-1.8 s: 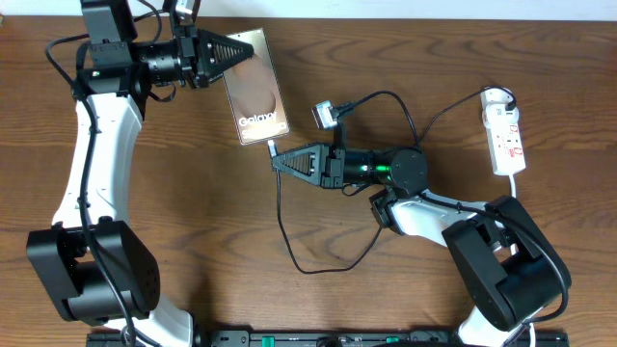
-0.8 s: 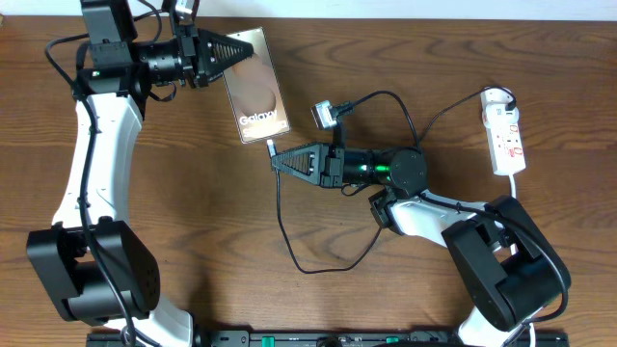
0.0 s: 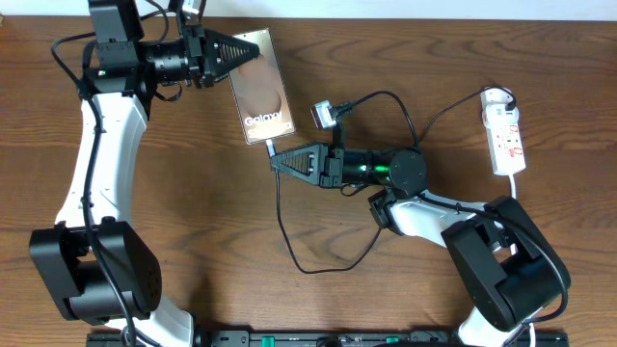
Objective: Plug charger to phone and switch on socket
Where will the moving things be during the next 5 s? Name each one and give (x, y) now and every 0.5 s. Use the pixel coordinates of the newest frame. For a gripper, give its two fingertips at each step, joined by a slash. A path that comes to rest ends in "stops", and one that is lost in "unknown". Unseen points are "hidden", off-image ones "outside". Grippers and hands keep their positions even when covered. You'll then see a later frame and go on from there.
Galaxy smartphone: (259, 86) (259, 86) (259, 86) (259, 86) (259, 86) (259, 86) (259, 85) (255, 84) (256, 86) (259, 91) (260, 121)
robot's left gripper: (260, 52)/(261, 51) (260, 51)/(260, 51) (260, 51)/(260, 51) (260, 51)/(260, 51) (260, 52)/(261, 51) (260, 52)/(260, 51) (260, 51)/(260, 51) (257, 50)/(257, 50) (258, 51)/(258, 51) (259, 54)/(259, 53) (256, 89)/(257, 88)
robot's right gripper: (273, 161)/(273, 161) (277, 158)/(277, 158) (277, 158)/(277, 158) (276, 158)/(276, 158) (273, 159)/(273, 159) (276, 155)/(276, 155) (277, 154)/(277, 154) (271, 143)/(271, 143) (270, 144)/(269, 143) (293, 147)/(294, 151) (322, 144)/(332, 152)

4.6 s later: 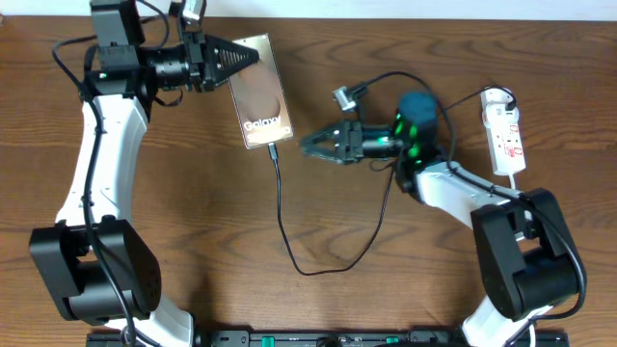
Galaxy smartphone: (259, 92) (260, 128) (272, 151) (272, 162) (271, 166) (268, 166) stops
black charger cable: (381, 222) (377, 234) (378, 245) (385, 248) stops
robot's left gripper: (259, 59)/(259, 58) (256, 99)/(257, 98) (274, 124)/(275, 124) (274, 142)/(275, 141) (268, 145)/(271, 144) (260, 147)/(270, 142) (241, 141)/(255, 136) (207, 136)/(226, 132) (174, 93)/(199, 87) (187, 107)/(220, 98) (182, 109)/(228, 96)
robot's right gripper: (304, 143)/(306, 148) (322, 146)/(334, 155) (325, 139)/(362, 143) (325, 135)/(366, 132) (325, 137)/(366, 134) (326, 139)/(368, 136) (327, 141)/(369, 137) (337, 135)/(374, 131) (433, 127)/(433, 127) (527, 130)/(527, 130) (533, 140)/(533, 140)

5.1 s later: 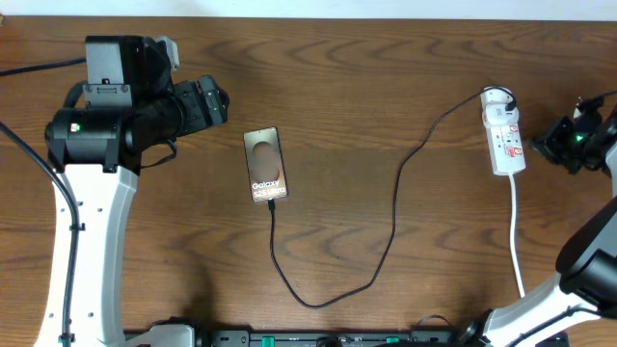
robot's right gripper: (531, 140)/(531, 140) (523, 132)/(523, 132) (519, 124)/(519, 124) (517, 126)/(517, 126) (513, 126)/(513, 126) (512, 127)/(512, 127) (512, 128)/(512, 128) (512, 128)/(512, 128) (512, 128)/(512, 128) (521, 130)/(521, 130) (515, 126)/(515, 126)

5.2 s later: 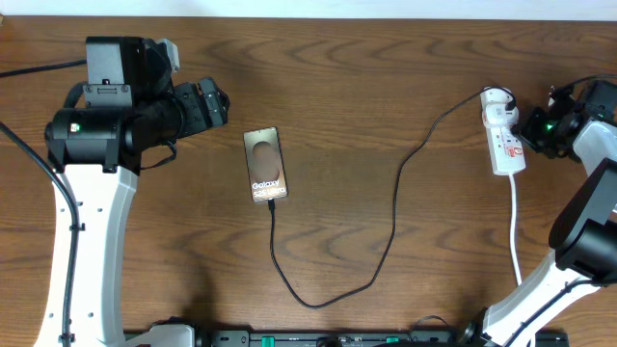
robot's left gripper: (182, 112)/(229, 98) (182, 112)/(229, 98) (182, 112)/(229, 99) (182, 112)/(229, 99) (182, 112)/(229, 99) (183, 112)/(229, 99) (183, 112)/(229, 99) (160, 98)/(211, 87) (151, 152)/(205, 152) (161, 194)/(211, 194) (164, 200)/(212, 199)
robot's right gripper: (513, 129)/(513, 129) (529, 120)/(529, 120) (480, 177)/(536, 177) (478, 189)/(546, 173) (434, 197)/(490, 176) (424, 209)/(476, 190) stops

